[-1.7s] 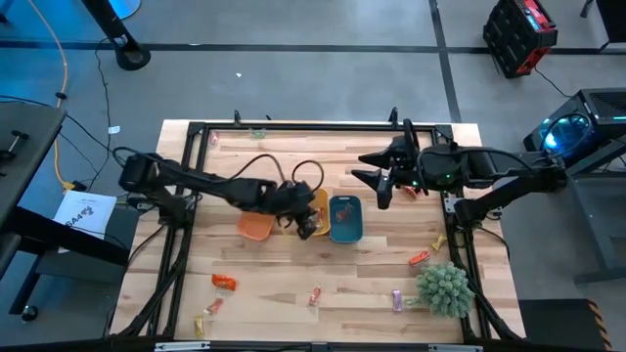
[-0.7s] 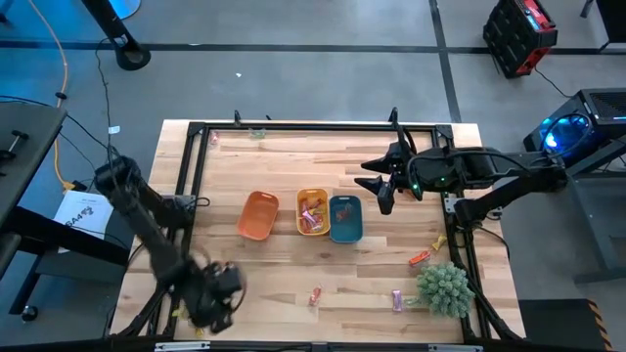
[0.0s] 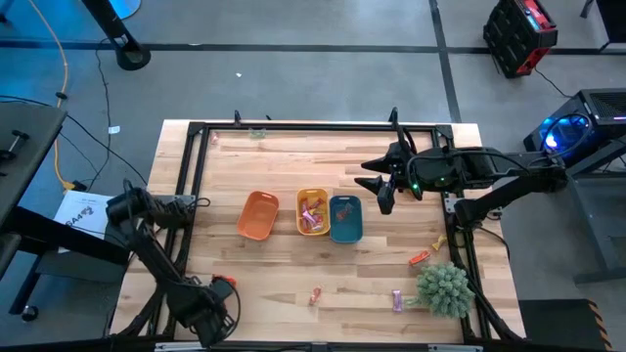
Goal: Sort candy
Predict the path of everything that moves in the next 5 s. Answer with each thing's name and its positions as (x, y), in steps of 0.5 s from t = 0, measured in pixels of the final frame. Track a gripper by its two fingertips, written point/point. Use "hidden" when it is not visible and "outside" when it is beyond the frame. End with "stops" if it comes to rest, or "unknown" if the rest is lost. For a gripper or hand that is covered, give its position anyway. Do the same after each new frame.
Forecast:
robot's left gripper: (210, 304)/(217, 312) (230, 301)/(230, 302) (305, 239)/(305, 239) (344, 213)/(345, 217) (338, 211)/(342, 224) (284, 260)/(285, 275) (191, 313)/(202, 322) (196, 320)/(208, 328) (192, 328)/(202, 337) (193, 330)/(204, 337) (196, 321)/(207, 326)
robot's right gripper: (356, 180)/(362, 167) (357, 181)/(363, 168) (356, 173)/(363, 161) (355, 166)/(363, 155) (355, 166)/(363, 155) (355, 169)/(363, 158) (354, 176)/(361, 164) stops

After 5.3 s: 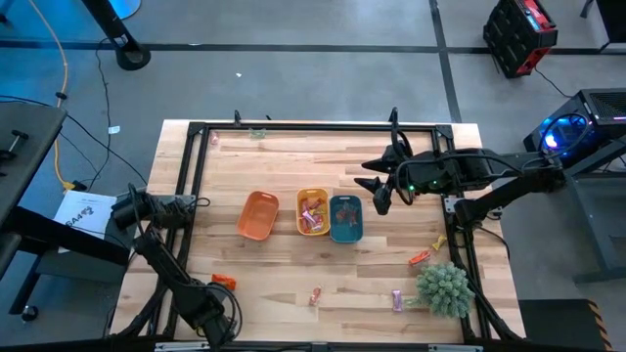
robot's left gripper: (201, 316)/(211, 321) (221, 308)/(222, 309) (269, 239)/(269, 239) (322, 204)/(323, 207) (312, 204)/(318, 214) (298, 240)/(299, 257) (283, 254)/(286, 270) (280, 248)/(284, 263) (282, 240)/(287, 255) (282, 239)/(287, 254) (265, 195)/(272, 209)
robot's right gripper: (355, 180)/(362, 166) (356, 181)/(362, 168) (356, 179)/(363, 166) (356, 175)/(364, 163) (356, 176)/(364, 165) (341, 228)/(345, 215) (332, 298)/(331, 283) (319, 300)/(319, 286) (317, 296)/(320, 282) (313, 282)/(314, 280) (350, 232)/(350, 232)

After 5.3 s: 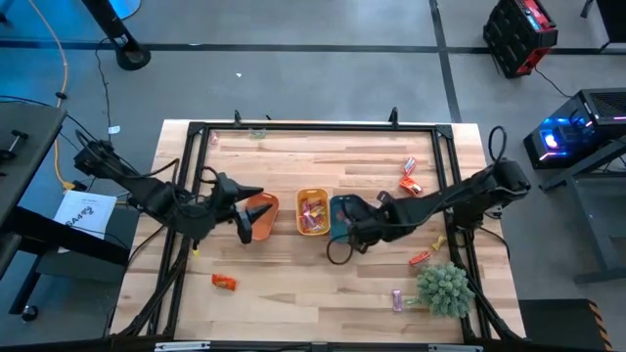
slim orange-white candy: (420, 258) (420, 258) (420, 258) hidden hidden hidden (269, 213) hidden (261, 216) stops
robot's left gripper: (264, 190)/(272, 204) (265, 192)/(273, 206) (266, 187)/(274, 200) (267, 187)/(275, 201) (260, 175)/(267, 189) (252, 165)/(259, 179) (252, 169)/(258, 183) (252, 180)/(256, 195) (236, 279)/(237, 295) (227, 276)/(226, 292) (229, 271)/(227, 286)
robot's right gripper: (360, 220)/(361, 219) (360, 230)/(365, 219) (404, 258)/(408, 245) (417, 268)/(420, 256) (392, 259)/(392, 257) (298, 218)/(298, 218) (251, 207)/(253, 204) (268, 209)/(272, 198) (314, 209)/(316, 196) (347, 181)/(352, 168) (373, 184)/(380, 170)

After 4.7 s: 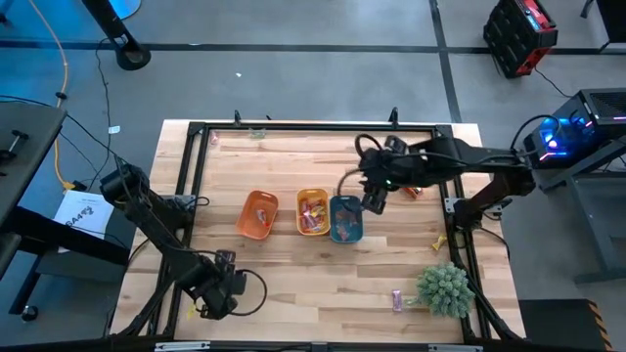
red-orange candy packet: (411, 187) hidden hidden hidden hidden (411, 187) hidden hidden hidden hidden (277, 204)
robot's left gripper: (231, 280)/(228, 296) (234, 279)/(232, 294) (234, 282)/(234, 283) (260, 212)/(260, 212) (270, 200)/(274, 208) (266, 179)/(271, 190) (266, 179)/(272, 189) (270, 184)/(276, 192) (270, 175)/(275, 184) (261, 160)/(267, 170) (262, 157)/(267, 166)
robot's right gripper: (361, 181)/(367, 167) (375, 186)/(383, 172) (378, 185)/(386, 171) (378, 183)/(386, 170) (378, 187)/(386, 174) (412, 173)/(423, 166) (405, 190)/(416, 186) (401, 192)/(410, 186) (393, 189)/(394, 189) (334, 179)/(335, 177) (273, 204)/(274, 202)

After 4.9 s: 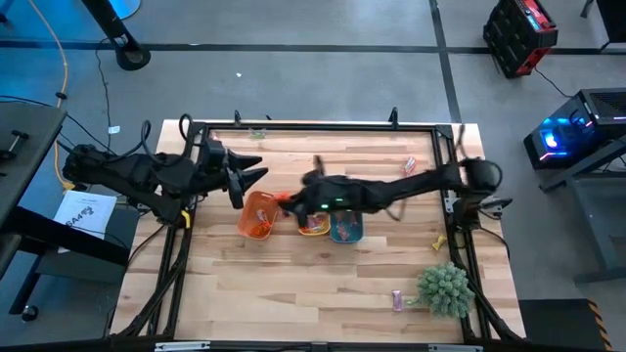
red-orange candy packet: (282, 201) (257, 214) (249, 214) stops
slim red-white candy: (409, 167) (409, 167) hidden (409, 167) (409, 167) (410, 170) (405, 170) (331, 178) (275, 191) (260, 200) (260, 200)
robot's left gripper: (262, 159)/(267, 168) (247, 150)/(248, 161) (238, 158)/(238, 171) (267, 172)/(271, 185) (288, 155)/(294, 164) (284, 158)/(291, 163) (257, 178)/(263, 181) (243, 152)/(248, 156) (238, 169)/(243, 174) (227, 177)/(233, 181) (222, 192)/(227, 194)
robot's right gripper: (280, 202)/(281, 200) (257, 205)/(262, 199) (291, 188)/(298, 177) (373, 148)/(386, 141) (405, 159)/(417, 156) (402, 163)/(414, 165) (401, 173)/(404, 173) (334, 160)/(336, 160) (265, 196)/(267, 195) (257, 208)/(264, 202) (272, 198)/(277, 187)

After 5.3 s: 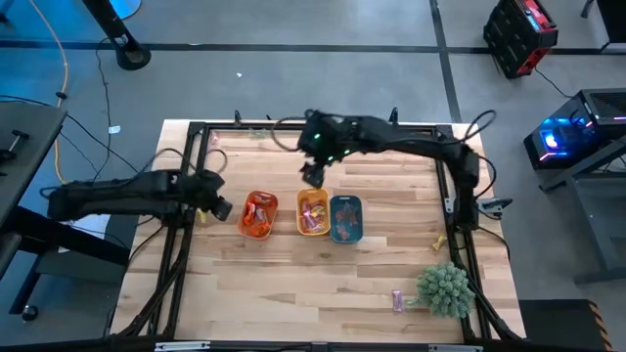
slim orange-white candy: (261, 216) (265, 216) (280, 213) stops
orange candy packet: (259, 229) (263, 230) (280, 227) stops
red-orange candy packet: (249, 214) (252, 215) (267, 214) stops
slim red-white candy: (260, 200) (263, 201) (276, 199) stops
purple wrapped candy: (397, 300) (397, 300) (397, 300) (397, 300) (397, 300) (397, 300) hidden hidden hidden (313, 207) (313, 207)
orange tray: (257, 215) (261, 215) (276, 213) stops
robot's left gripper: (229, 207)/(229, 208) (245, 222)/(245, 222) (261, 221)/(261, 221) (261, 222)/(261, 222) (261, 223)/(261, 223) (261, 224)/(261, 224) (263, 219)/(263, 219) (256, 216)/(256, 216) stops
robot's right gripper: (300, 171)/(306, 158) (339, 150)/(346, 136) (368, 201)/(375, 188) (384, 282)/(393, 272) (389, 303)/(399, 293) (398, 294)/(403, 289) (377, 262)/(377, 262) (323, 211)/(323, 211) (312, 206)/(316, 200) (362, 269)/(364, 257) (403, 312)/(400, 297)

